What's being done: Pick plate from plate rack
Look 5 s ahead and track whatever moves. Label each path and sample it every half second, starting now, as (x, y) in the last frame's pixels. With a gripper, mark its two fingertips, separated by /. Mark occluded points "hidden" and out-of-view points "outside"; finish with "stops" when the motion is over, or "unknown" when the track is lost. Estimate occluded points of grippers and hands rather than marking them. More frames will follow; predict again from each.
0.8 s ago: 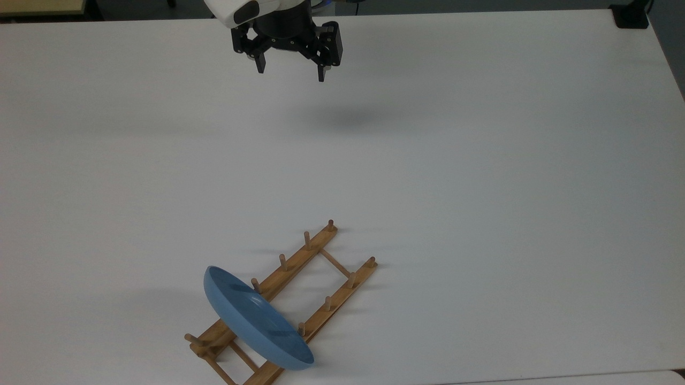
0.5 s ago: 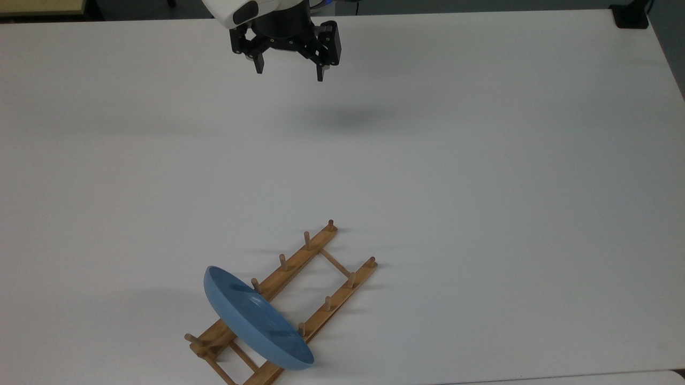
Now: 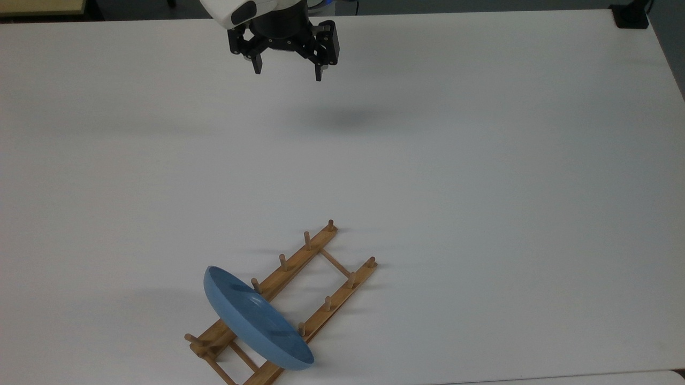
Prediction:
blue plate: (258, 318) (258, 318) (258, 318) (258, 318) (258, 318) (258, 318) (258, 318) (256, 317) (255, 318) (249, 318) (241, 307)
gripper: (261, 70)/(317, 76) (242, 100)/(301, 105) (206, 139)/(273, 147) (186, 197)/(250, 206) (175, 237)/(231, 246) (169, 262)/(218, 273) (179, 278)/(224, 288) (192, 287)/(205, 290) (199, 288)/(208, 290) (193, 282)/(200, 284) (173, 259)/(179, 261)

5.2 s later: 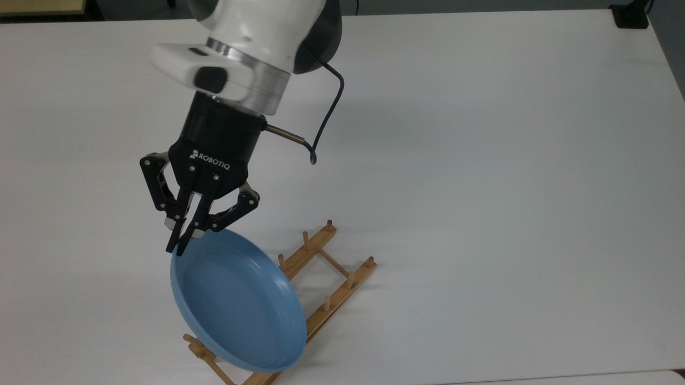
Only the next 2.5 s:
blue plate: (239, 299) (242, 256) (226, 199) (230, 187) stops
gripper: (171, 252)/(176, 254) (184, 218)/(188, 219) (175, 174)/(179, 175) (172, 155)/(175, 155) (170, 152)/(175, 153) (170, 148)/(207, 153)

